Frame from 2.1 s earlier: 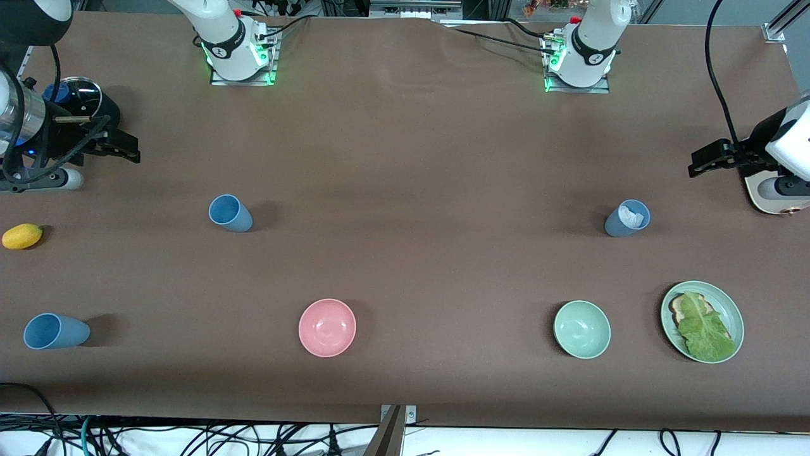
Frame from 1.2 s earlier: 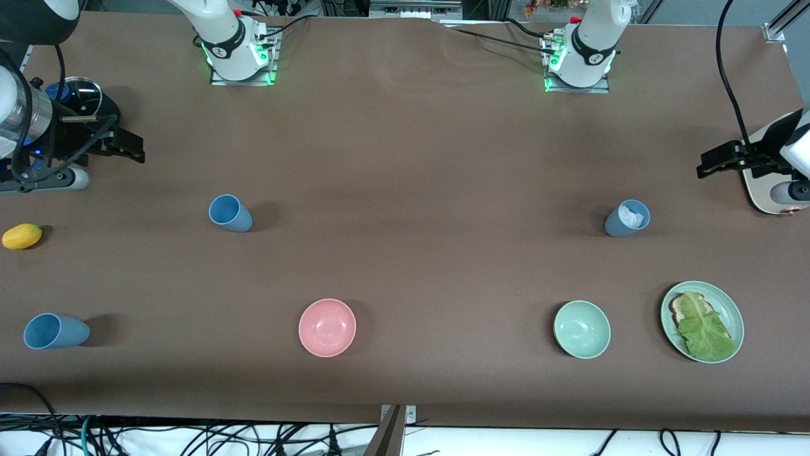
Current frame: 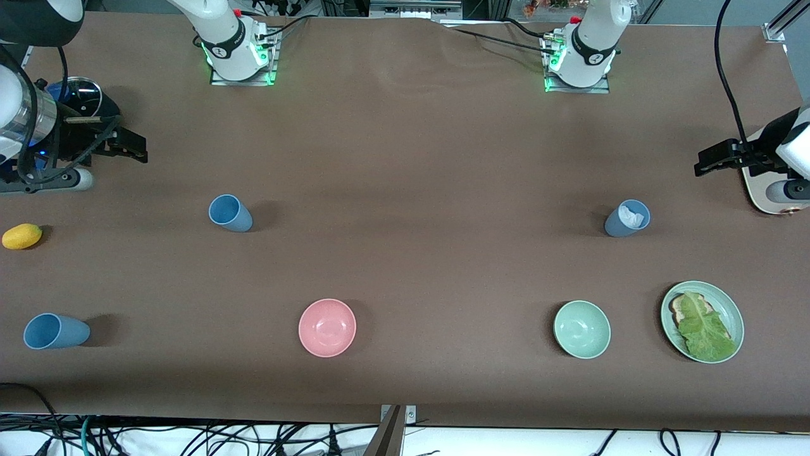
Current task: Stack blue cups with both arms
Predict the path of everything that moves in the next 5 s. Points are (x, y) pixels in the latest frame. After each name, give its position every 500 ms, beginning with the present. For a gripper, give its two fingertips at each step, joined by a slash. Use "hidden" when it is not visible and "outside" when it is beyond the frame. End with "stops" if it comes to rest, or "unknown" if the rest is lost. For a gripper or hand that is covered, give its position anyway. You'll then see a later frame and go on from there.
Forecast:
robot's left gripper: (698, 170)/(748, 171) (698, 170)/(748, 171) (696, 172)/(746, 172) (670, 191)/(715, 192) (632, 213)/(671, 213) (605, 209)/(640, 210) (598, 202)/(631, 203) (603, 202)/(615, 203) (602, 207)/(616, 207) (606, 210)/(622, 211) (610, 211)/(616, 211)
robot's right gripper: (92, 161)/(144, 158) (93, 161)/(144, 158) (93, 161)/(144, 158) (95, 162)/(146, 158) (129, 184)/(175, 180) (168, 204)/(207, 200) (184, 211)/(219, 207) (186, 212)/(218, 209) (195, 211)/(217, 209) (206, 211)/(214, 210) (213, 210)/(215, 210)

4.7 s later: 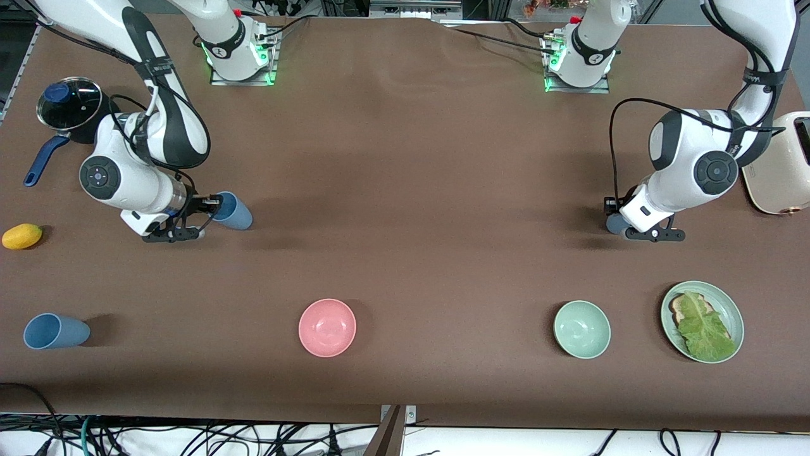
blue cup: (232, 210) (232, 210) (232, 210) (228, 214) (227, 215) (252, 210) (281, 203) (323, 195) (392, 183) (430, 179) (432, 186)
blue cup with white contents: (626, 215) (625, 217) (609, 215) hidden hidden hidden hidden (430, 204) stops
robot's left gripper: (608, 211)/(623, 212) (615, 213)/(615, 213) (601, 214)/(601, 214) (493, 193)/(494, 193) (426, 197)/(426, 197) (418, 208)/(421, 206) (416, 223)/(441, 208) (484, 242)/(518, 225) (578, 255)/(615, 246) (636, 234)/(676, 231) (664, 182)/(709, 185)
robot's right gripper: (209, 210)/(213, 210) (213, 210)/(215, 210) (213, 210)/(215, 210) (209, 214)/(211, 214) (206, 214)/(208, 214) (207, 212)/(209, 211) (236, 207)/(238, 207) (300, 190)/(302, 190) (376, 172)/(378, 173) (414, 170)/(416, 171) (417, 173)/(419, 174)

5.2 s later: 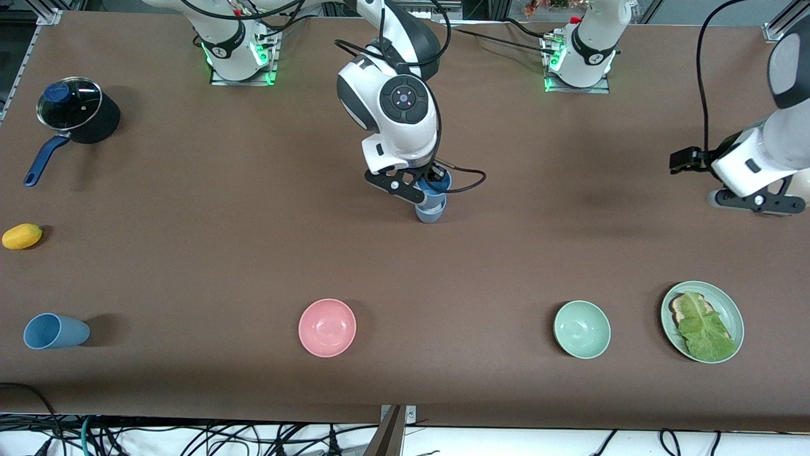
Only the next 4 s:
robot's right gripper: (417, 177)/(419, 177) (417, 183)/(419, 184) (415, 186)/(421, 188) (392, 177)/(422, 192) (304, 204)/(345, 216) (213, 193)/(259, 200) (141, 154)/(187, 160) (109, 146)/(156, 149) (107, 147)/(155, 150)

